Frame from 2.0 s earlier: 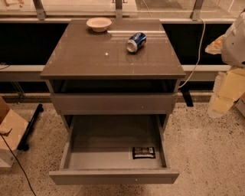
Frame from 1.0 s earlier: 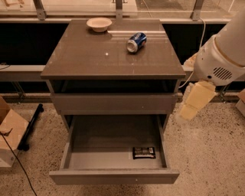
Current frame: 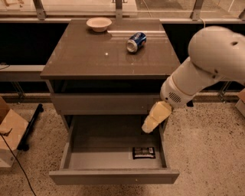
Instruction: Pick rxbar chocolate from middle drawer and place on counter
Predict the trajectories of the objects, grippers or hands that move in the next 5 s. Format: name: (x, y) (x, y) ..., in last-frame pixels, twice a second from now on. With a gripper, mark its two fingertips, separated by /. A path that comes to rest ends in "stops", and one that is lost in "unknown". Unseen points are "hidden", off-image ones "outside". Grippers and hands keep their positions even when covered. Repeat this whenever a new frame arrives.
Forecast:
robot gripper with yellow fingers: (145, 130)/(164, 88) (143, 134)/(162, 95) (142, 136)/(161, 97) (138, 135)/(160, 102) (133, 132)/(160, 109) (129, 132)/(158, 117) (126, 135)/(157, 125) (124, 140)/(155, 132) (124, 142)/(156, 138) (125, 143)/(156, 141) (126, 143)/(157, 143)

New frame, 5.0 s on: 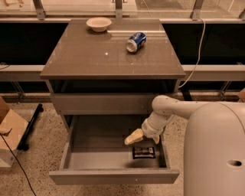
black rxbar chocolate bar: (144, 153) (144, 153) (144, 153) (144, 153) (144, 153) (144, 153) (144, 153) (144, 153) (146, 155) (142, 155) (131, 157)
robot gripper with yellow fingers: (126, 143)/(157, 143) (125, 143)/(156, 145) (124, 144)/(155, 147) (123, 145)/(154, 149) (121, 147)/(154, 152) (125, 150)/(154, 153) (129, 152)/(154, 154) (133, 153)/(153, 154) (136, 154)/(151, 154) (136, 152)/(148, 153) (137, 147)/(140, 147)

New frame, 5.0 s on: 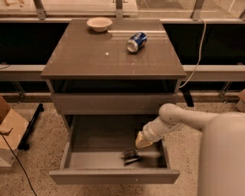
black rxbar chocolate bar: (131, 157) (127, 157) stops
robot gripper with yellow fingers: (137, 147)/(140, 147) (144, 138)/(146, 136) (145, 135)/(147, 133) (139, 137)/(145, 134) (127, 140)/(142, 136) (114, 144)/(138, 137) (106, 148)/(134, 140) (103, 150)/(134, 146) (101, 153)/(133, 151) (101, 153)/(135, 154) (102, 153)/(136, 155)

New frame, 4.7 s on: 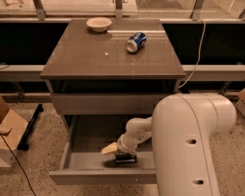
black rxbar chocolate bar: (126, 157) (126, 157) (125, 158) (108, 162) (94, 164) stops
robot gripper with yellow fingers: (102, 153)/(135, 155) (102, 153)/(136, 155) (107, 155)/(135, 156) (114, 158)/(127, 158) (111, 161)/(114, 161) (108, 161)/(115, 161) (104, 158)/(125, 160) (100, 155)/(134, 158) (100, 155)/(134, 158) (100, 155)/(134, 158) (105, 156)/(130, 158)

